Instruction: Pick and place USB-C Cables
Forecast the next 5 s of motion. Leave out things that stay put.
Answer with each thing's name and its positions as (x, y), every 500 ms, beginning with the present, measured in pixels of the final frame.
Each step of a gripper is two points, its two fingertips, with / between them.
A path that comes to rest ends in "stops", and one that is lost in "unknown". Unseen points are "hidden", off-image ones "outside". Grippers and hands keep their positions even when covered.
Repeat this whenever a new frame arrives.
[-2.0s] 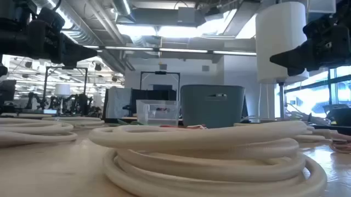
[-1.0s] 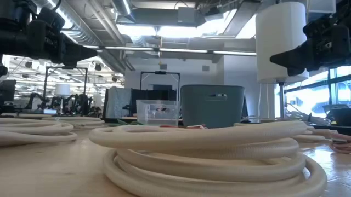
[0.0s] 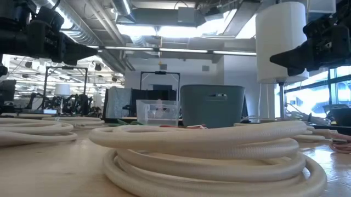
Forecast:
robot's left gripper: (98, 52)/(97, 52) (99, 47)/(99, 47) (100, 54)/(100, 54) (99, 37)/(99, 37) (100, 34)/(100, 33) outside (82, 69)/(82, 69) (81, 95)/(83, 95) (75, 112)/(84, 112) (69, 126)/(76, 127) (82, 117)/(82, 117)
robot's right gripper: (270, 59)/(270, 60) (270, 59)/(270, 60) (272, 29)/(271, 30) (273, 24)/(272, 26) outside outside (288, 56)/(287, 58) (272, 53)/(272, 54) (277, 73)/(277, 74) (277, 78)/(277, 78) (276, 77)/(275, 77)

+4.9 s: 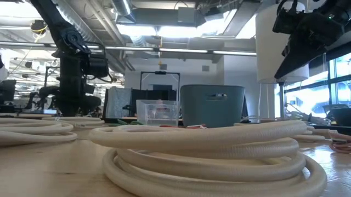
white cable bundle: hidden (135, 48) (160, 69) (158, 99) (156, 118) stops
robot's left gripper: (70, 123)/(70, 123) (139, 46)/(139, 45) (162, 71)/(162, 70) (162, 108)/(163, 108) (161, 117)/(162, 117) (160, 117)/(166, 115) (171, 68)/(175, 63) (127, 23)/(124, 14) (18, 50)/(24, 41) outside outside
robot's right gripper: (276, 77)/(276, 78) (269, 74)/(269, 74) (266, 71)/(266, 72) (268, 72)/(268, 72) (268, 72)/(268, 72) (268, 72)/(268, 72) (269, 73)/(268, 73) (271, 74)/(271, 74) (271, 74)/(271, 74) (273, 74)/(273, 75) (271, 72)/(270, 72)

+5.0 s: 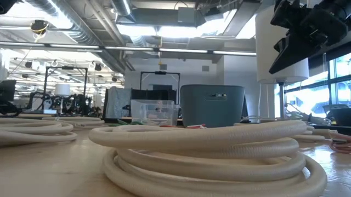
robot's right gripper: (271, 72)/(270, 72) (270, 71)/(270, 72) (273, 72)/(272, 73) (302, 77)/(299, 79) (324, 7)/(320, 11) (319, 3)/(315, 7) (291, 6)/(289, 9) outside/(271, 2) outside stops

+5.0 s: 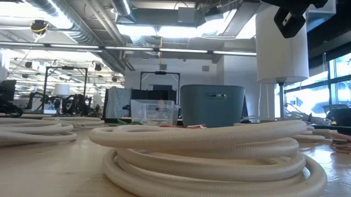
purple cable bundle: hidden hidden (72, 21) (161, 47) (157, 61) (156, 81) (156, 98) (154, 110) (153, 117) stops
robot's left gripper: outside outside (114, 33)/(113, 33) (170, 43)/(171, 43) (161, 57)/(162, 56) (162, 80)/(163, 80) (160, 97)/(161, 96) (159, 108)/(160, 108) (160, 120)/(161, 120) (159, 123)/(163, 122) (161, 106)/(169, 104)
robot's right gripper: outside outside outside (282, 4)/(279, 7) (290, 30)/(287, 32) (291, 30)/(288, 33) (294, 30)/(291, 33) (302, 27)/(299, 30) stops

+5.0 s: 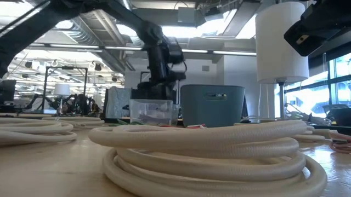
green cable bundle: (126, 125) (126, 125) (126, 125) (126, 125) (126, 125) (126, 125) (126, 125) (134, 113) (146, 93) (159, 73) (155, 53)
robot's left gripper: (161, 106)/(169, 104) (140, 53)/(145, 46) (141, 35)/(136, 33) (137, 74)/(126, 74) (94, 100)/(86, 99) (126, 88)/(119, 88) (132, 110)/(123, 113) (131, 131)/(122, 133) (132, 129)/(131, 130) (158, 76)/(158, 76) (160, 48)/(161, 48)
robot's right gripper: (303, 27)/(300, 30) (303, 28)/(300, 31) (303, 28)/(300, 31) (305, 30)/(302, 32) (315, 32)/(312, 35) (297, 36)/(295, 38) (297, 34)/(294, 36) (295, 34)/(293, 37) (293, 36)/(291, 38) (293, 35)/(290, 37) (292, 34)/(289, 36)

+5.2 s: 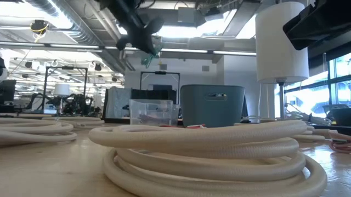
green cable bundle: (152, 54) (157, 85) (156, 103) (154, 112) (156, 106) (159, 97) (156, 112) (155, 117) stops
robot's left gripper: (154, 55)/(155, 55) (157, 86)/(157, 86) (156, 104)/(157, 104) (155, 112)/(155, 112) (154, 107)/(155, 107) (155, 100)/(155, 100) (156, 118)/(156, 117) (155, 122)/(157, 122) (152, 122)/(159, 121) (155, 96)/(162, 95) (164, 57)/(170, 53)
robot's right gripper: (292, 34)/(289, 36) (287, 35)/(285, 36) (287, 35)/(285, 36) (287, 35)/(285, 36) (284, 33)/(282, 34) (283, 32)/(281, 33) (282, 31)/(280, 32) (283, 31)/(281, 33) (283, 31)/(281, 33) (284, 31)/(282, 32) (293, 36)/(291, 38)

